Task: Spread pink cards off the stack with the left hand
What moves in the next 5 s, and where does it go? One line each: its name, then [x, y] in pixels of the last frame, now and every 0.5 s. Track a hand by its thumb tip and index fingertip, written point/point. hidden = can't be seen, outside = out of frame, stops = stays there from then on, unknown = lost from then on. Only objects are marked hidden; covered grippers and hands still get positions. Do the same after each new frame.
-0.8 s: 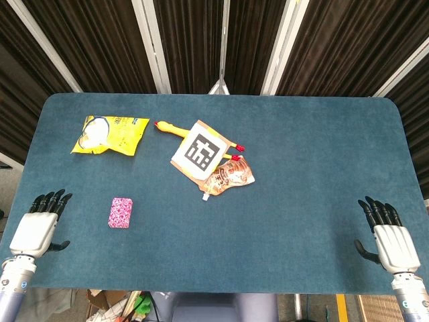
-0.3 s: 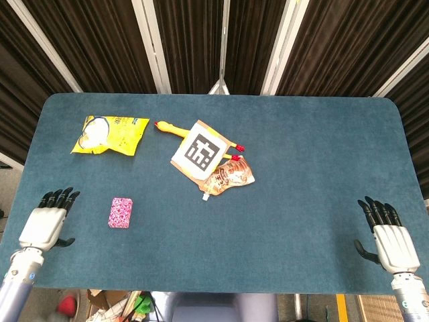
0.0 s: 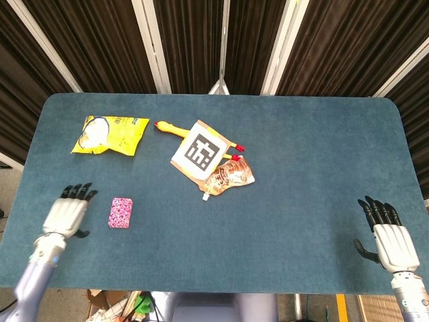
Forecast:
pink patterned card: [121, 212] [121, 212] [121, 212] [123, 212] [131, 212] [149, 212] [160, 212] stops
left robot hand: [88, 233]/[97, 191] [110, 229]/[119, 192] [117, 231]/[125, 194] [118, 230]/[126, 195] [126, 228]/[134, 195] [143, 228]/[154, 193] [153, 230]/[164, 190] [128, 232]/[138, 193] [119, 232]/[127, 195] [121, 230]/[127, 197] [122, 225]/[129, 193]

